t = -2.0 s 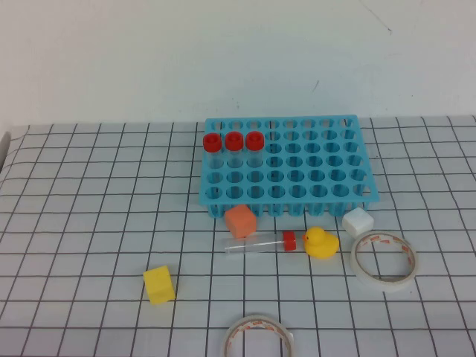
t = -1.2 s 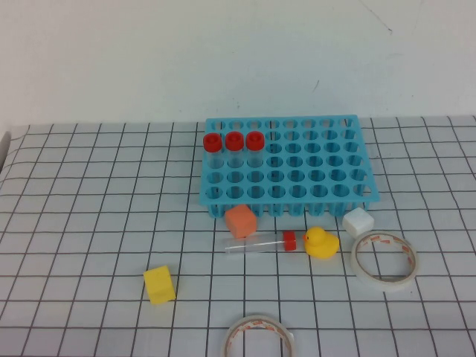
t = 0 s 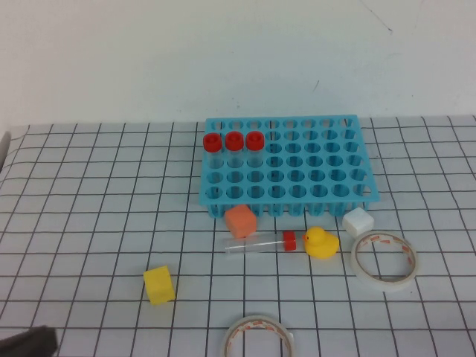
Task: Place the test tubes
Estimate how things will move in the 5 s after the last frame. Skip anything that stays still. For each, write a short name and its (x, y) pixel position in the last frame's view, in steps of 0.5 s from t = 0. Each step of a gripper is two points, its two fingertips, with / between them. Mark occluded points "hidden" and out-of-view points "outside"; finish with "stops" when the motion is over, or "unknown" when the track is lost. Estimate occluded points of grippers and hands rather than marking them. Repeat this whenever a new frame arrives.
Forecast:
clear test tube with red cap: (260, 242) (260, 242) (260, 242) (260, 242) (260, 242) (261, 249) (266, 267) (273, 250) (285, 260) (263, 236) (278, 169)
left gripper: (57, 344)/(52, 329) (119, 302)/(120, 279) (172, 275)/(176, 248) (213, 271)/(213, 244) (246, 268)/(243, 241) (246, 270)/(243, 248) (244, 275)/(243, 262) (249, 262)/(246, 252) (267, 299)/(253, 281) (257, 282)/(239, 268) (275, 216)/(253, 204)

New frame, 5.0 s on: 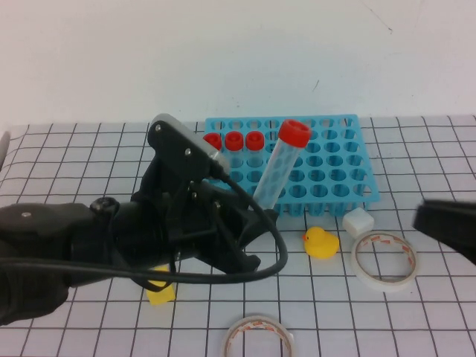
clear test tube with red cap: (278, 169) (276, 167) (269, 165) (280, 170) (276, 169) (274, 168) (274, 168) (288, 151) (314, 126) (344, 117) (342, 123)
left gripper: (275, 216)/(253, 204) (274, 216)/(251, 202) (269, 217)/(247, 202) (278, 219)/(254, 203) (274, 217)/(251, 201) (272, 216)/(249, 201) (272, 216)/(248, 200) (272, 213)/(243, 190) (239, 233)/(211, 184) (88, 317)/(87, 230) (6, 300)/(0, 294)
right gripper: (416, 220)/(425, 206) (305, 150)/(315, 126) (267, 130)/(283, 108) (265, 132)/(285, 113) (263, 132)/(282, 116) (258, 145)/(272, 132) (258, 148)/(269, 136) (270, 131)/(282, 117) (291, 108)/(306, 89) (317, 102)/(334, 80) (314, 108)/(330, 86)

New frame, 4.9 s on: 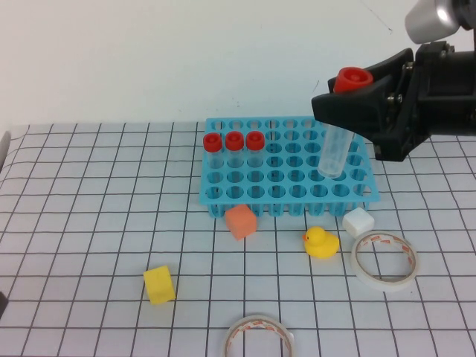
clear test tube with red cap: (342, 123) (341, 122) (353, 114) (332, 108) (289, 133) (274, 137) (274, 140) (277, 140) (277, 142) (277, 142) (276, 148)
right gripper: (314, 108)/(330, 86) (314, 108)/(332, 88) (330, 106)/(342, 86) (321, 119)/(317, 89) (284, 140)/(274, 118) (271, 140)/(255, 123) (271, 141)/(256, 125) (273, 141)/(259, 125) (274, 142)/(261, 128) (274, 143)/(261, 129) (271, 145)/(260, 129)

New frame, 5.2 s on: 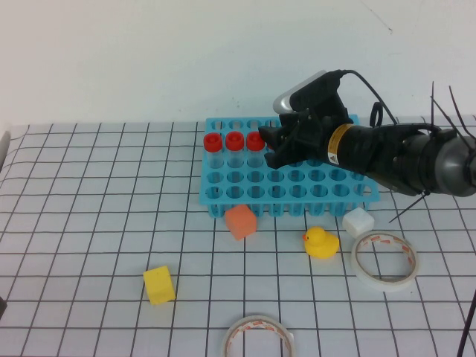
right gripper: (269, 147)/(260, 129) (302, 128)/(299, 87) outside outside outside outside outside outside outside outside outside

